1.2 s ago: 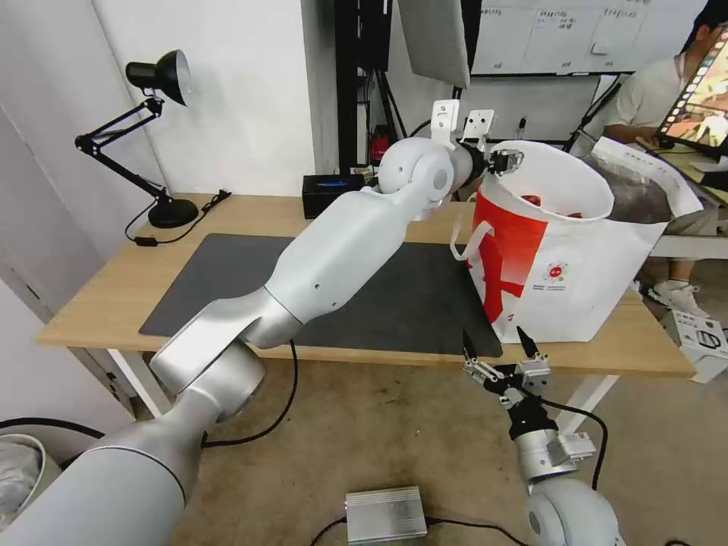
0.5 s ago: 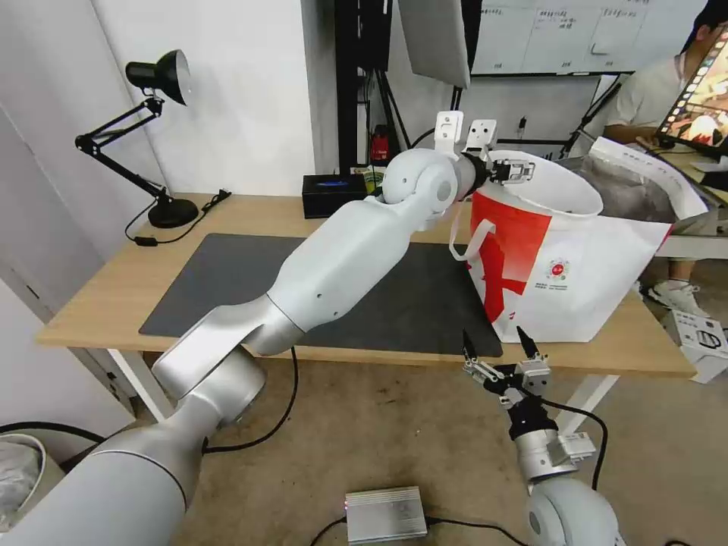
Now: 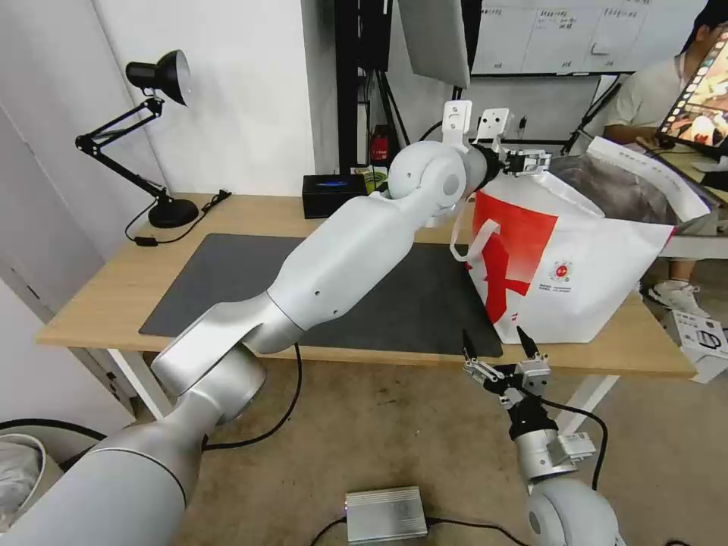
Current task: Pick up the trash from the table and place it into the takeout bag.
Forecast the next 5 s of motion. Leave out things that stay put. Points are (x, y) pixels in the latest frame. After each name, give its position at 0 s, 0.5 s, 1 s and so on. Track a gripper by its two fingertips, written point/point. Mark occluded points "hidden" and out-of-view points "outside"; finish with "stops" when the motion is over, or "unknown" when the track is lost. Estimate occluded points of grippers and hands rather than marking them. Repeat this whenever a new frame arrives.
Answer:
robot's left gripper: (496, 153)/(553, 154) (497, 157)/(554, 157) (517, 153)/(577, 153) (505, 144)/(563, 150) (427, 158)/(474, 169) (382, 169)/(426, 182) (345, 196)/(389, 207) (307, 217)/(351, 226) (281, 244)/(326, 252) (249, 266)/(297, 273) (223, 303)/(275, 310)

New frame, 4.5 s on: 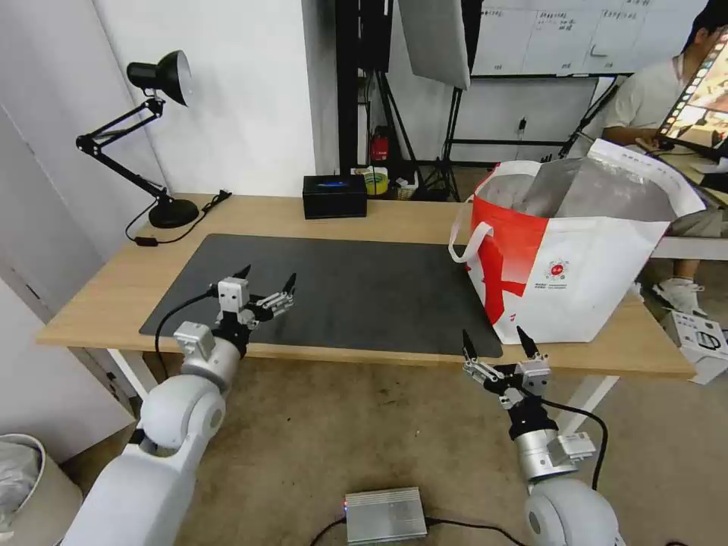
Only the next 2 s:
robot's left gripper: (249, 266)/(297, 273) (223, 303)/(275, 310) (220, 316)/(272, 323) (215, 320)/(269, 327) (212, 322)/(266, 328)

